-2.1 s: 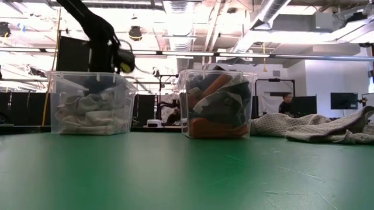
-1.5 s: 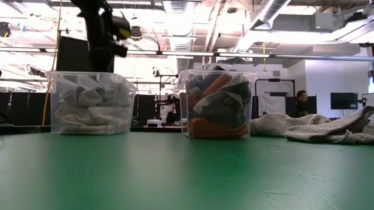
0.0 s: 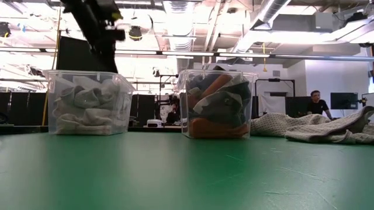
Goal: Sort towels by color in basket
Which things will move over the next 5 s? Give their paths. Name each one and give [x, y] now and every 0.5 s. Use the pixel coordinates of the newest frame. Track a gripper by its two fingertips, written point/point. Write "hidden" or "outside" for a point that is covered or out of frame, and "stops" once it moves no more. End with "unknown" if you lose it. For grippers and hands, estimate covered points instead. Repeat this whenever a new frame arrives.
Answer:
beige waffle towel: [290, 125] [290, 125] [290, 125] [290, 125] [290, 125] [292, 123] [287, 103] [259, 43] [241, 46] [217, 58] [212, 61]
robot's left gripper: [114, 70]/[115, 70] [141, 36]/[140, 31] [142, 38]/[137, 33] [138, 27]/[135, 23] [137, 25]/[133, 22] [115, 18]/[111, 14] [114, 23]/[112, 18] [115, 23]/[113, 18] [143, 9]/[143, 3] [173, 16]/[174, 9] [184, 22]/[187, 14]
robot's right gripper: outside [231, 33]/[236, 37] [264, 66]/[269, 66] [287, 102]/[294, 99] [263, 104]/[268, 102] [276, 135]/[278, 133] [281, 94]/[281, 94] outside outside [189, 13]/[189, 13] outside

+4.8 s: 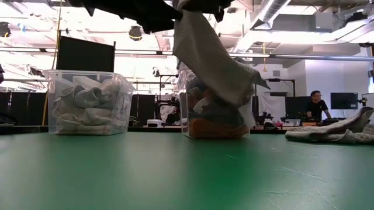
beige waffle towel: [214, 62] [208, 59] [183, 45] [141, 32] [113, 41] [101, 56] [97, 72] [96, 83] [95, 90] [93, 85] [92, 83]
robot's left gripper: [180, 18]/[182, 9] [188, 16]/[189, 10] [178, 2]/[178, 1] outside [107, 4]/[107, 4] [96, 32]/[96, 32] [90, 66]/[90, 66] [91, 88]/[91, 88] [92, 107]/[92, 109] [87, 93]/[86, 98] [92, 63]/[92, 66]
robot's right gripper: [184, 8]/[184, 9] outside outside [213, 0]/[214, 11] [212, 3]/[214, 15] [212, 2]/[214, 13] outside/[212, 3] outside outside outside outside/[217, 6]

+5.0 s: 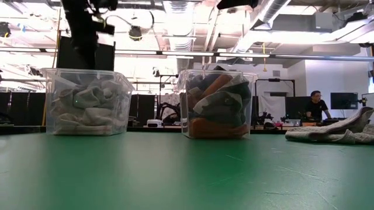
clear bin of light towels: [87, 102] [87, 102] [87, 102] [87, 102] [87, 102] [87, 102] [87, 102] [81, 101] [72, 100] stops
beige waffle towel: [92, 83] [92, 83] [92, 90] [92, 85] [92, 90] [92, 83] [92, 84] [86, 86] [79, 83] [79, 89] [78, 87]
robot's left gripper: [92, 63]/[92, 66] [107, 62]/[109, 62] [99, 100]/[101, 101] [105, 85]/[111, 85] [97, 106]/[102, 107] [100, 72]/[104, 71] [106, 77]/[106, 77] [90, 112]/[90, 112] [100, 60]/[97, 58] [86, 98]/[82, 96] [83, 94]/[79, 91]
robot's right gripper: outside/[217, 6] outside/[216, 6] outside outside outside outside outside outside/[210, 2] stops

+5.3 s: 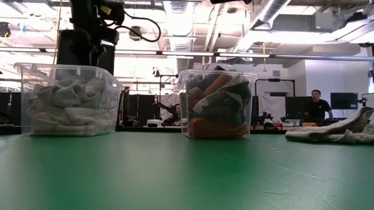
clear bin of colored towels: [216, 104] [216, 104] [216, 104] [216, 104] [216, 104] [216, 104] [216, 104] [216, 104] [216, 104] [202, 104] [190, 101]
beige waffle towel: [337, 131] [337, 131] [337, 131] [337, 131] [337, 131] [337, 131] [337, 131] [339, 131] [301, 105] [244, 75] [207, 50]
robot's left gripper: [93, 71]/[88, 69] [70, 98]/[63, 98] [70, 92]/[64, 92] [93, 63]/[90, 62] [123, 42]/[117, 38] [122, 29]/[116, 25] [112, 11]/[106, 4] [111, 12]/[104, 6] [127, 6]/outside [153, 10]/[151, 1] [170, 13]/[169, 4]
robot's right gripper: outside/[211, 1] outside/[211, 1] outside/[211, 1] outside/[218, 9] [292, 53]/[290, 56] [306, 102]/[305, 100] [303, 135]/[303, 132] [311, 142]/[311, 142] [288, 86]/[288, 86] outside outside

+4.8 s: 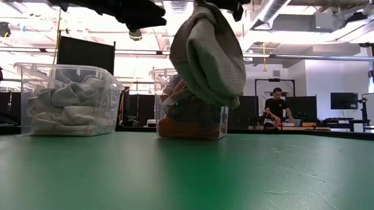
clear bin of colored towels: [191, 104] [189, 99] [184, 100] [183, 99] [176, 101] [171, 95] [182, 98] [186, 99] [186, 101] stops
beige waffle towel: [209, 57] [202, 43] [189, 45] [180, 40] [158, 40] [127, 36] [120, 64] [109, 82] [103, 91] [104, 101] [108, 105]
robot's left gripper: [166, 13]/[165, 4] [181, 1]/outside outside outside outside outside outside [98, 34]/[97, 33] [86, 40]/[85, 39] [102, 65]/[102, 65] [126, 74]/[125, 74]
robot's right gripper: [201, 2]/[201, 3] outside outside outside [218, 37]/[220, 39] [207, 76]/[208, 75] [217, 85]/[219, 83] [226, 84]/[229, 82] [226, 83]/[228, 81] [218, 50]/[219, 50] [196, 63]/[195, 60]

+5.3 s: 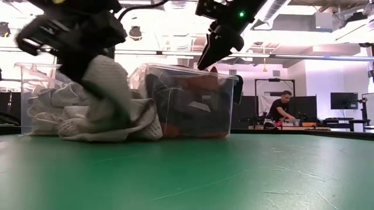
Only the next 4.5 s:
beige waffle towel: [76, 83] [76, 83] [76, 83] [76, 83] [76, 84] [76, 88] [76, 91] [76, 89] [76, 88] [76, 92]
beige waffle towel: [110, 108] [103, 78] [95, 48] [83, 37] [74, 55] [69, 71] [66, 79] [69, 73] [69, 72] [67, 80]
robot's left gripper: [113, 89]/[112, 88] [90, 20]/[89, 19] outside outside [90, 29]/[90, 29] [86, 65]/[86, 65] [76, 94]/[76, 95] [83, 71]/[83, 69] [93, 45]/[91, 40] [76, 88]/[75, 90]
robot's right gripper: [198, 69]/[198, 65] [208, 75]/[206, 71] [235, 82]/[231, 78] [237, 54]/[236, 53] [233, 48]/[232, 48] [230, 42]/[229, 42] [228, 35]/[226, 36] [228, 32]/[227, 34] stops

